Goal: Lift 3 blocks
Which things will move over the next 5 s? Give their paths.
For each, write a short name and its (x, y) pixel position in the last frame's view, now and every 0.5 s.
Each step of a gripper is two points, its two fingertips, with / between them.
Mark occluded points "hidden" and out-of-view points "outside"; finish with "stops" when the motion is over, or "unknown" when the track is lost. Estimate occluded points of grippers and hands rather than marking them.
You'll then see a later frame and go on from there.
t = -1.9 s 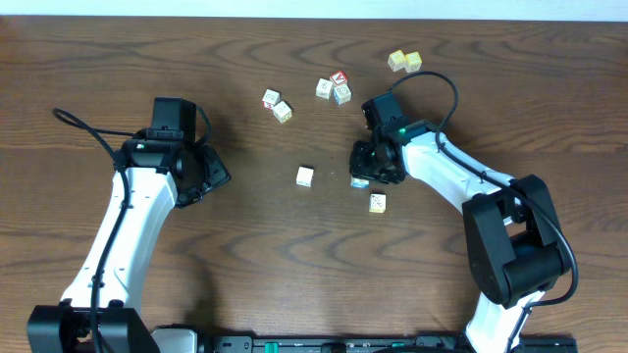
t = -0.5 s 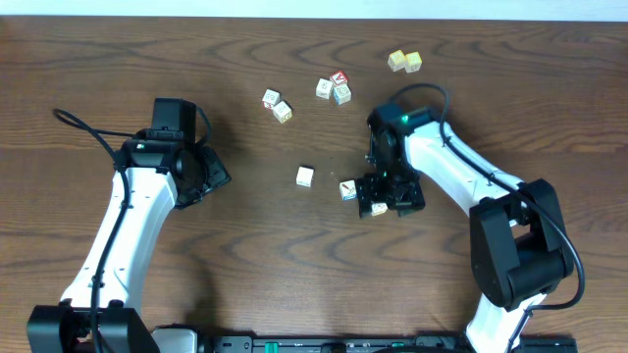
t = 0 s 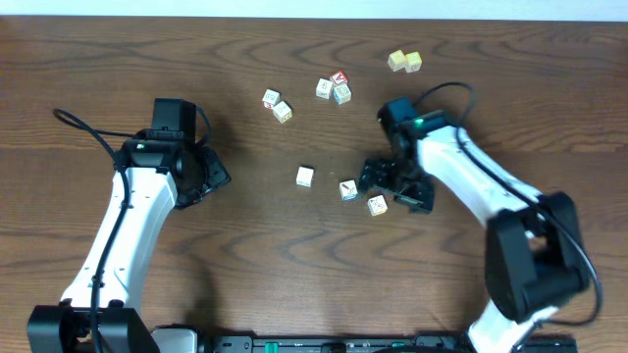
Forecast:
robot's right gripper: (367, 192)/(410, 209) (375, 186)/(405, 220) (371, 194)/(396, 231) (375, 198)/(393, 225) (376, 201)/(390, 222) (377, 206)/(384, 216) (379, 181)/(388, 186) (389, 188)/(403, 190) (383, 190)/(411, 191) (391, 189)/(409, 192) (393, 185)/(405, 186)

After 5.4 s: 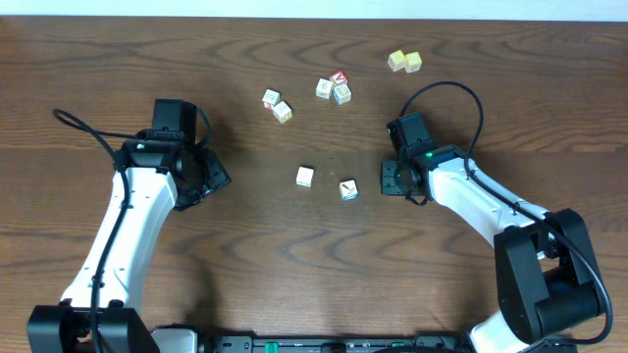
robot's right gripper: (390, 181)/(403, 181) (390, 183)/(404, 183) (384, 183)/(408, 181) (380, 173)/(411, 171) (332, 182)/(366, 191) (340, 165)/(362, 194) (338, 177)/(353, 200) (368, 180)/(371, 183) (344, 170)/(366, 186) (343, 190)/(366, 207) (349, 196)/(364, 212)

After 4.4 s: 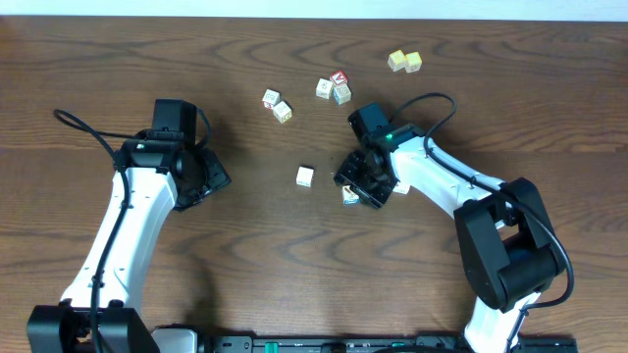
white block with blue side: (350, 194) (355, 199) (359, 193) (364, 180) (371, 183) stops
robot's right gripper: (340, 185)/(362, 202) (348, 195)/(367, 214) (352, 191)/(361, 201) (361, 177)/(370, 180) (365, 182)/(377, 182) (357, 184)/(387, 183) (375, 153)/(407, 156) (389, 178)/(418, 184) (393, 184)/(409, 189) (395, 184)/(404, 185) (388, 186)/(397, 187)

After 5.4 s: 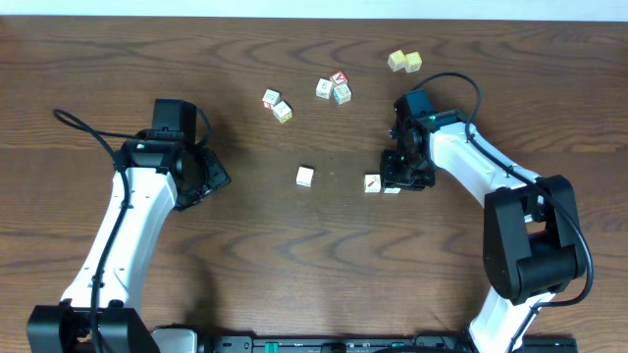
plain white block: (305, 176) (305, 176) (305, 176) (305, 176) (305, 176) (305, 176) (308, 179) (321, 182) (339, 182) (345, 182) (345, 182)
robot's right gripper: (384, 184)/(398, 186) (381, 184)/(401, 186) (381, 150)/(408, 151) (299, 142)/(332, 146) (297, 167)/(321, 173) (299, 170)/(317, 175) (303, 176)/(319, 180) (316, 182)/(328, 184) (337, 182)/(350, 182) (336, 187)/(355, 187) (332, 182)/(353, 182)

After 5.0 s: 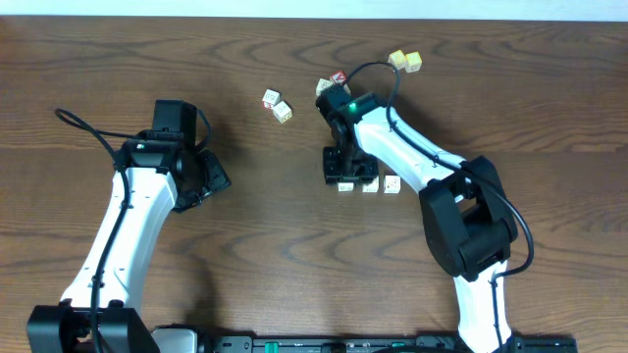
white block with yellow side: (392, 184) (392, 184) (392, 184) (392, 184) (392, 184) (390, 183) (387, 183) (384, 184) (380, 184) stops
robot's left gripper: (194, 194)/(219, 180) (213, 187)/(214, 186) (287, 184)/(289, 183) (310, 172)/(312, 172) (319, 179)/(320, 179) (324, 181)/(325, 180) (324, 181)/(326, 181) (330, 184)/(331, 184) (331, 181)/(333, 181) (334, 177)/(336, 177) (338, 185)/(339, 185)
robot's right gripper: (332, 182)/(353, 182) (400, 146)/(400, 146) (424, 180)/(424, 180) (425, 180)/(425, 180) (410, 186)/(410, 186) (400, 184)/(400, 184) (395, 181)/(395, 181) (391, 185)/(391, 185) (389, 182)/(389, 182) (385, 181)/(385, 181) (385, 179)/(385, 179)

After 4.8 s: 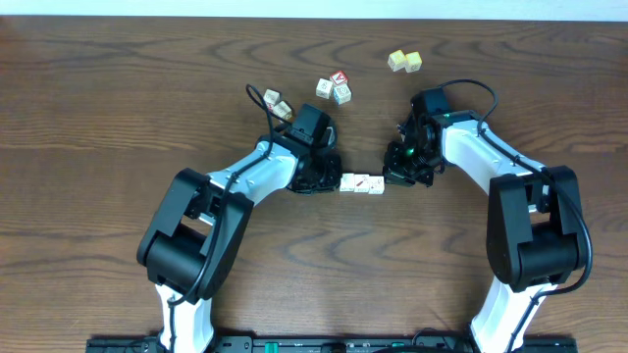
robot's left gripper: (337, 185)/(338, 184) (337, 189)/(338, 189) (311, 182)/(312, 182) (308, 182)/(310, 182) stops
robot's right gripper: (384, 179)/(384, 179) (384, 178)/(384, 178) (402, 159)/(402, 159) (365, 156)/(365, 156) (365, 159)/(365, 159) (354, 162)/(354, 162) (355, 168)/(355, 168) (352, 171)/(352, 171) (355, 169)/(355, 169) (369, 166)/(369, 166) (367, 171)/(367, 171)

